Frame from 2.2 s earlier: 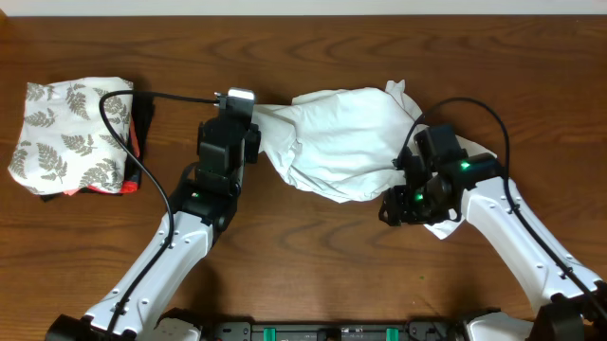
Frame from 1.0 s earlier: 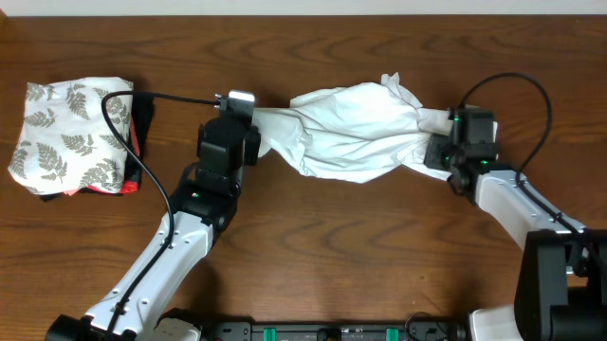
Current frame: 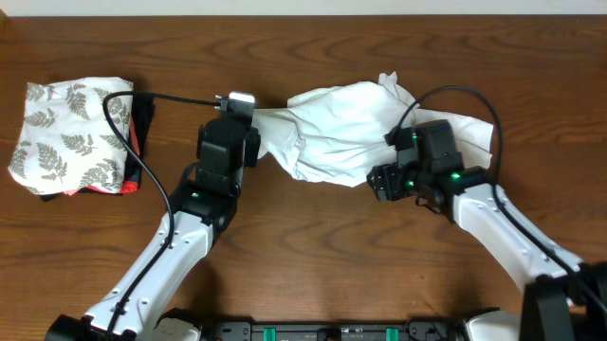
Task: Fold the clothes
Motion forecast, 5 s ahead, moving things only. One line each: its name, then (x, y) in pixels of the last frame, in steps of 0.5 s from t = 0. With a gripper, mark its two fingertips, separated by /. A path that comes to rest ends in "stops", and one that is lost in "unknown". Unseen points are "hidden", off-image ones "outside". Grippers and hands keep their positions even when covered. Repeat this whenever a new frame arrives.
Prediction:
white T-shirt with robot print: (366, 134) (366, 134) (366, 136) (365, 141) (363, 146) (360, 152) stops
robot's right gripper: (367, 178)/(395, 171) (367, 174)/(393, 168) (374, 179)/(374, 179) (406, 114)/(406, 114) (400, 173)/(400, 173) (409, 162)/(409, 162) (431, 139)/(441, 136) (378, 187)/(391, 180) (379, 208)/(394, 202) (377, 206)/(392, 201) (384, 205)/(384, 205)

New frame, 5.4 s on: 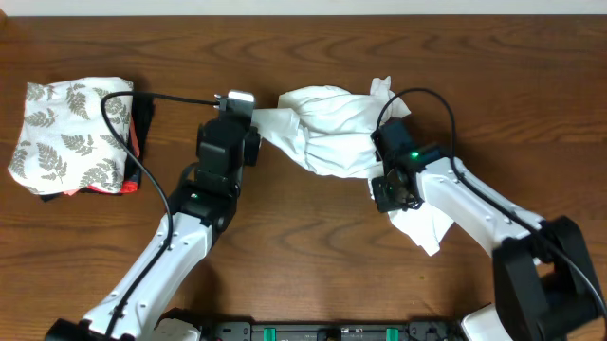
white T-shirt with robot print: (358, 154) (354, 148) (359, 140) (364, 133) (361, 130) (357, 132) (350, 142) (347, 105) (358, 58) stops
robot's left gripper: (232, 111)/(233, 111) (213, 96)/(214, 96) (206, 100)/(207, 100) (193, 97)/(194, 97) (190, 87)/(191, 87) (169, 91)/(170, 91) (182, 84)/(184, 84) (200, 26)/(201, 26) outside (195, 3)/(196, 3) outside
robot's right gripper: (391, 195)/(391, 195) (443, 119)/(443, 119) (505, 118)/(505, 118) (533, 100)/(533, 100) (522, 96)/(522, 96) (546, 102)/(546, 102) (527, 91)/(527, 91) (484, 32)/(484, 32) (541, 9)/(541, 9) (525, 33)/(525, 33) (526, 12)/(526, 12)

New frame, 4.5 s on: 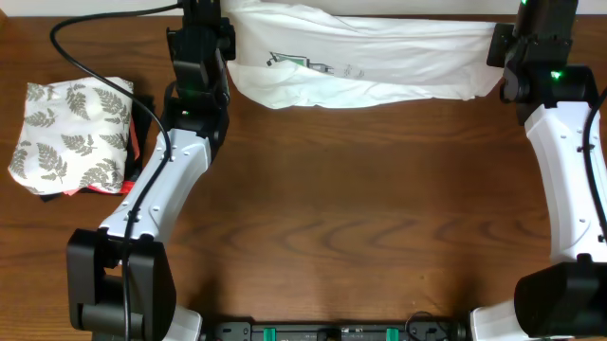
white T-shirt with robot print: (360, 59) (360, 56) (352, 51) (349, 51) (351, 74) (353, 113) (353, 154) (349, 163) (345, 165) stops
robot's left gripper: (195, 3)/(196, 3) outside outside outside (222, 53)/(223, 53) (212, 118)/(213, 118) (201, 174)/(202, 175) (199, 189)/(221, 190) (224, 142)/(226, 142) (234, 156)/(235, 156) (240, 178)/(241, 178)
robot's right gripper: (525, 33)/(525, 33) (526, 12)/(526, 12) outside outside (491, 66)/(491, 66) (497, 138)/(497, 138) (491, 179)/(495, 179) (484, 188)/(484, 188) (445, 187)/(445, 187) (432, 206)/(432, 206) (432, 205)/(432, 205)

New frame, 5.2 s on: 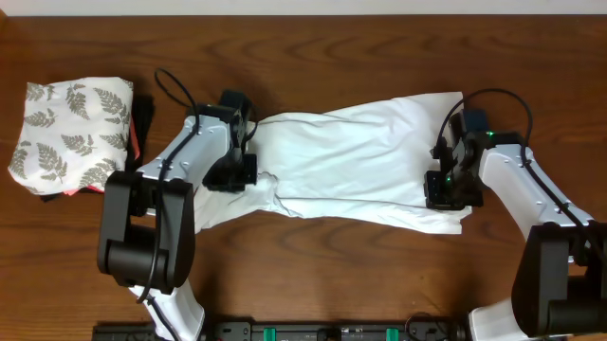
white T-shirt with robot print: (343, 166) (343, 166) (343, 166) (343, 166) (343, 167) (343, 167) (343, 167) (340, 175) (340, 178) (343, 173) (343, 171)
robot's left gripper: (238, 192)/(239, 192) (241, 223)/(241, 223) (239, 146)/(240, 146) (237, 157)/(238, 157) (240, 216)/(241, 216) (245, 186)/(246, 186) (239, 154)/(240, 154) (229, 211)/(230, 211) (243, 210)/(244, 210) (251, 173)/(252, 173) (248, 157)/(253, 157)
robot's right gripper: (432, 205)/(432, 205) (432, 200)/(432, 200) (429, 178)/(429, 178) (426, 184)/(426, 184) (425, 188)/(425, 188) (425, 188)/(425, 188) (425, 188)/(425, 188) (425, 188)/(425, 188) (425, 188)/(425, 188) (428, 211)/(428, 211) (427, 200)/(429, 200)

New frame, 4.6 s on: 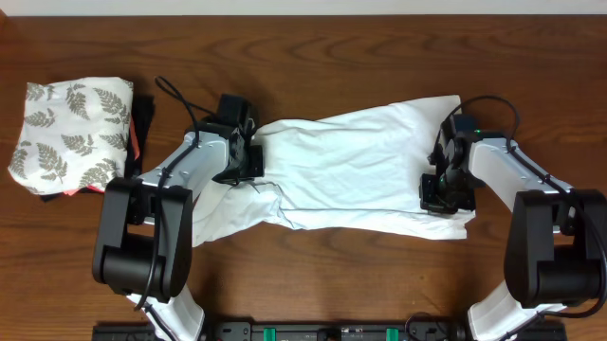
white T-shirt with robot print: (343, 171) (343, 171) (343, 171) (343, 171) (349, 173) (351, 173) (351, 173) (351, 173) (349, 169) (346, 163) (343, 157)
robot's left gripper: (251, 172)/(252, 172) (237, 135)/(254, 135) (178, 122)/(203, 115) (177, 128)/(201, 119) (184, 135)/(208, 124) (205, 126)/(227, 115) (210, 134)/(231, 122) (206, 134)/(227, 121) (221, 104)/(221, 104) (224, 77)/(225, 77) (222, 78)/(222, 78)
robot's right gripper: (429, 213)/(429, 213) (421, 179)/(435, 181) (424, 99)/(449, 99) (418, 122)/(440, 122) (436, 131)/(453, 132) (442, 132)/(459, 134) stops

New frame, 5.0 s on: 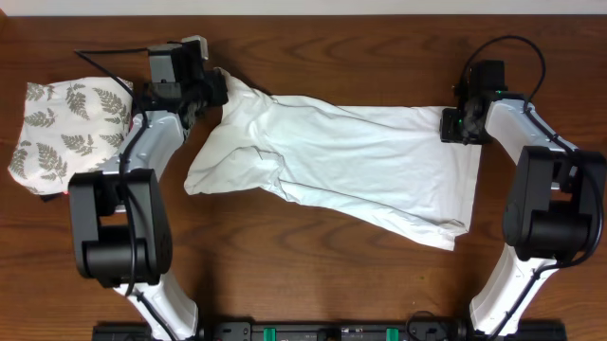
white T-shirt with robot print: (343, 157) (352, 164) (360, 170) (358, 173) (358, 173) (358, 173) (358, 173) (358, 173) (357, 173) (355, 170) (345, 159)
robot's left gripper: (222, 78)/(222, 78) (216, 106)/(217, 106) (232, 160)/(234, 161) (230, 139)/(249, 142) (250, 143)/(268, 145) (240, 158)/(259, 160) (238, 166)/(254, 167) (245, 169)/(261, 171) (247, 174)/(254, 175) (245, 143)/(246, 143) (208, 30)/(209, 30)

